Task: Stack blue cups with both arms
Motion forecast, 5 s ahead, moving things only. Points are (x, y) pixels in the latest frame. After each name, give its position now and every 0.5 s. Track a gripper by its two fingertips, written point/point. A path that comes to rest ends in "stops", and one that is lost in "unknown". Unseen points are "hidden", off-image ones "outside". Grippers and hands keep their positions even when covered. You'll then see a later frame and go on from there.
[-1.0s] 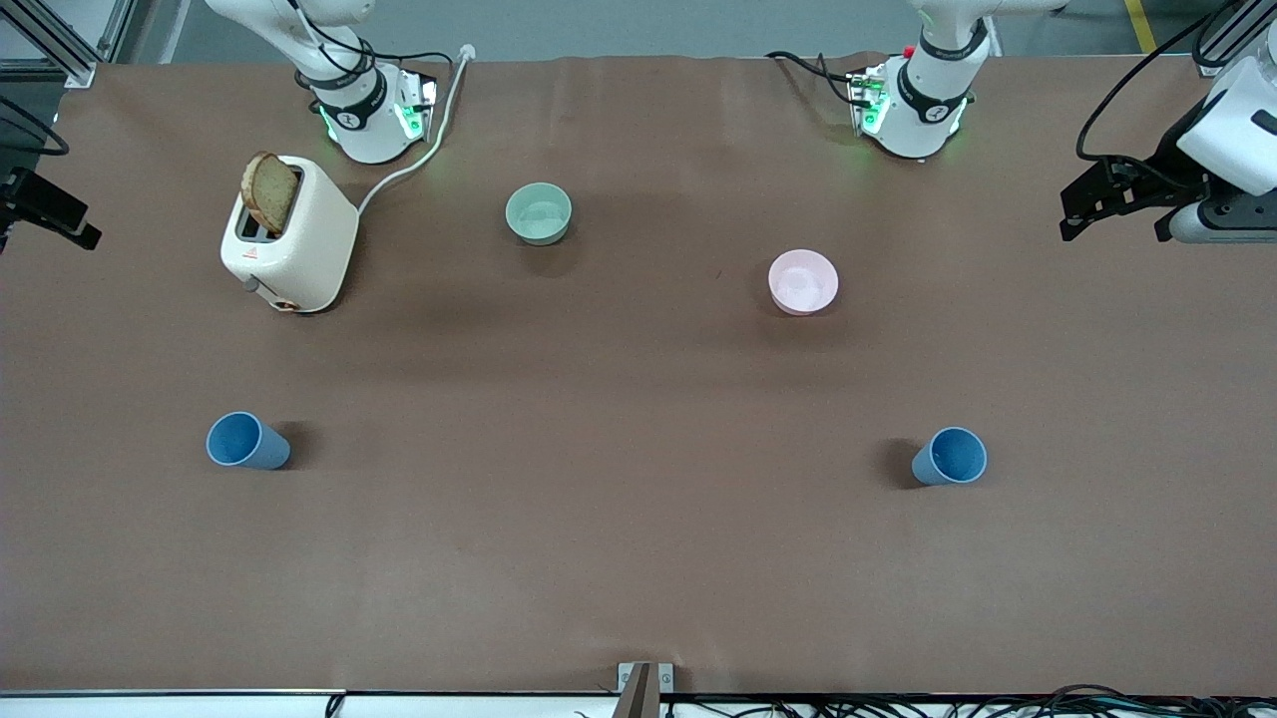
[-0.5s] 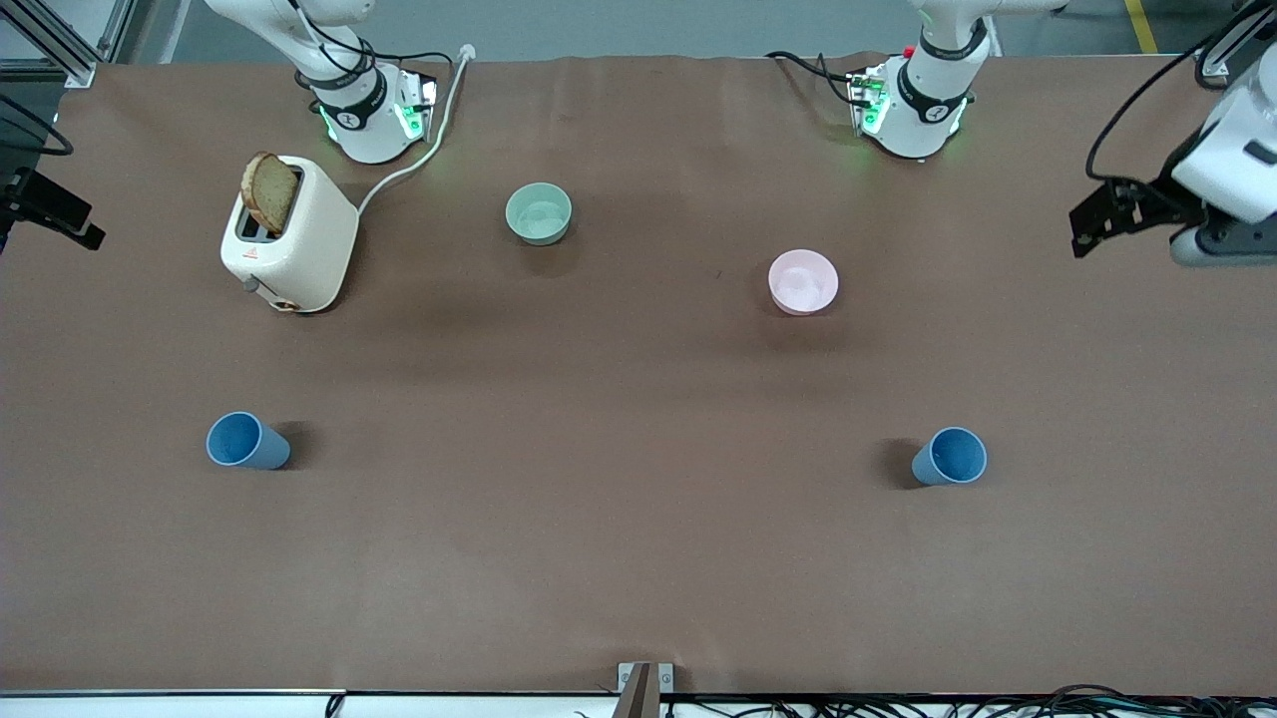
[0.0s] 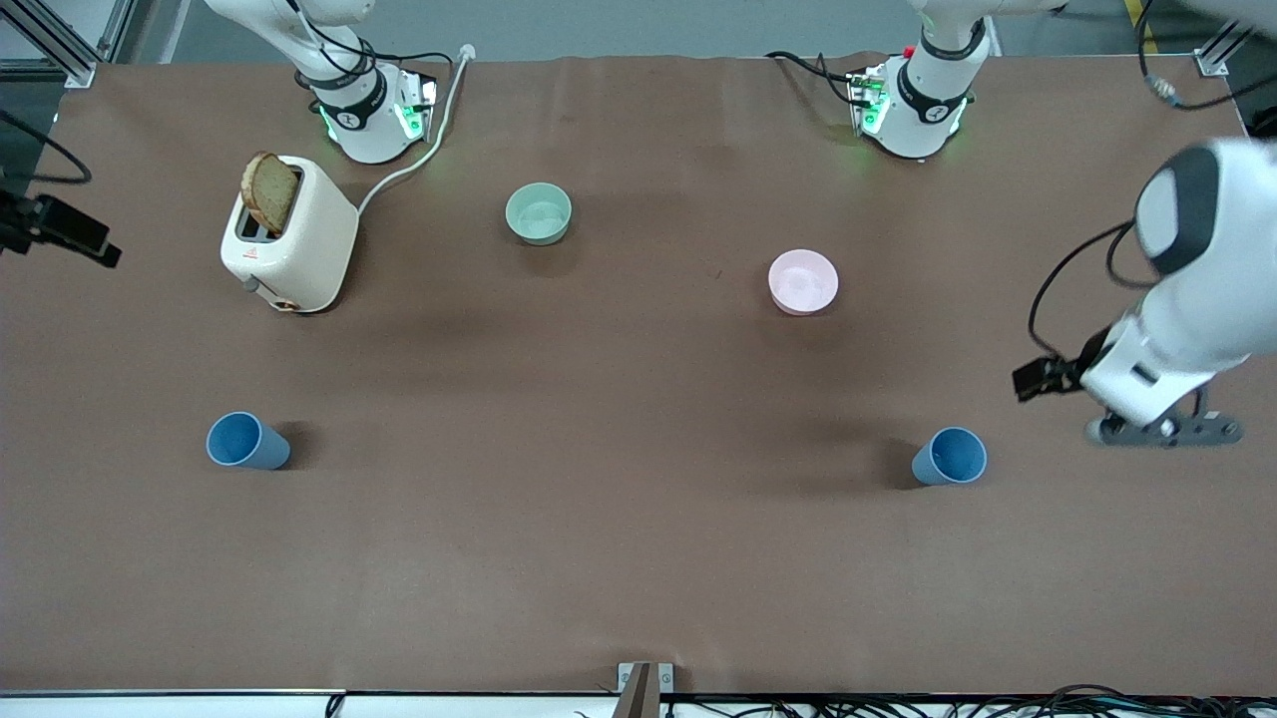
blue cup: (247, 441) (247, 441) (247, 441) (247, 440) (247, 439) (236, 420) (416, 388) (585, 313) (629, 317) (642, 321) (642, 329)
blue cup: (950, 457) (950, 457) (949, 456) (915, 445) (771, 395) (641, 349) stops
robot's left gripper: (1022, 399)/(1095, 398) (967, 448)/(1024, 439) (960, 451)/(987, 447) (964, 454)/(968, 453) (798, 395)/(801, 394) (657, 339)/(659, 338) (644, 350)/(666, 339) (768, 408)/(823, 373) (1010, 323)/(1089, 294) (1105, 237)/(1202, 227) (1125, 231)/(1219, 230)
robot's right gripper: (35, 250)/(116, 262) (106, 390)/(174, 394) (162, 444)/(221, 444) (197, 444)/(247, 442) (225, 445)/(232, 445) (198, 425)/(200, 425) (381, 395)/(383, 395) (563, 310)/(565, 310) (609, 313)/(611, 313) (619, 314)/(621, 315) (622, 319)/(625, 320)

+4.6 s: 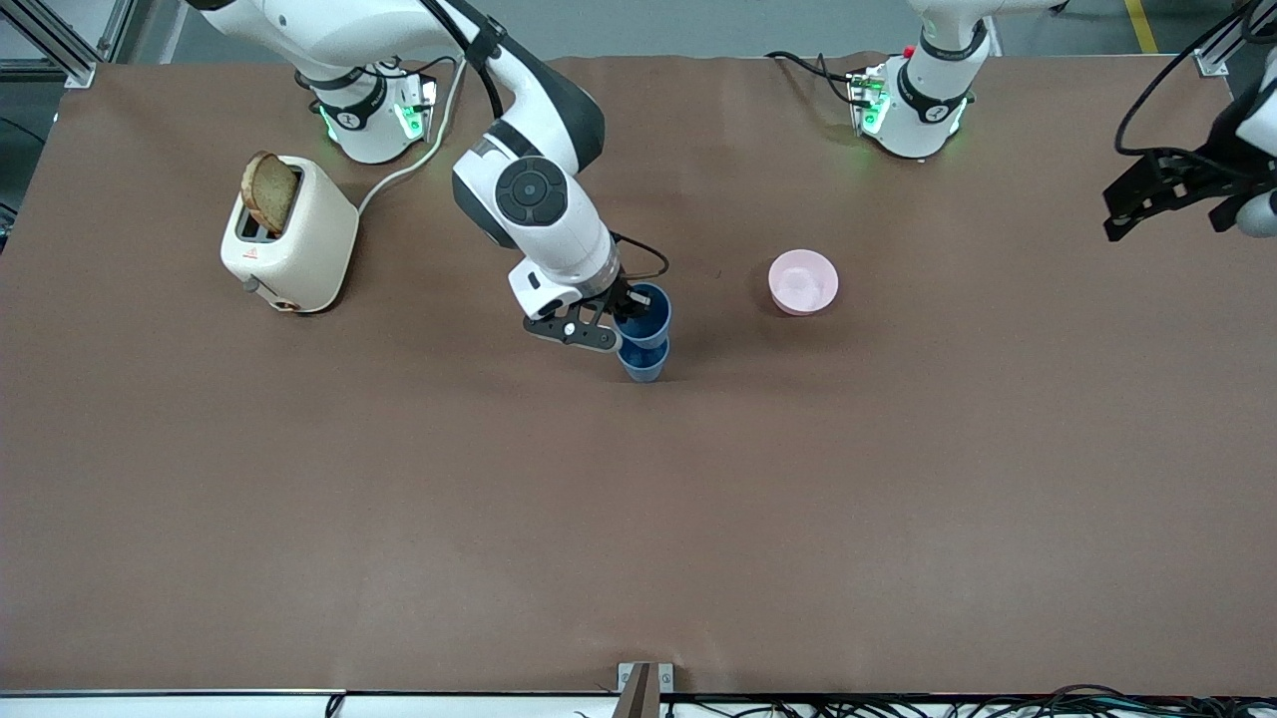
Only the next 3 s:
robot's left gripper: (1112, 235)/(1209, 226) (1124, 230)/(1219, 229) (1110, 228)/(1203, 230) (1091, 227)/(1182, 229) stops
robot's right gripper: (621, 315)/(623, 316) (622, 319)/(625, 320) (618, 323)/(622, 324) (593, 324)/(636, 332) (329, 307)/(396, 332) (36, 301)/(117, 311) (18, 281)/(104, 288)

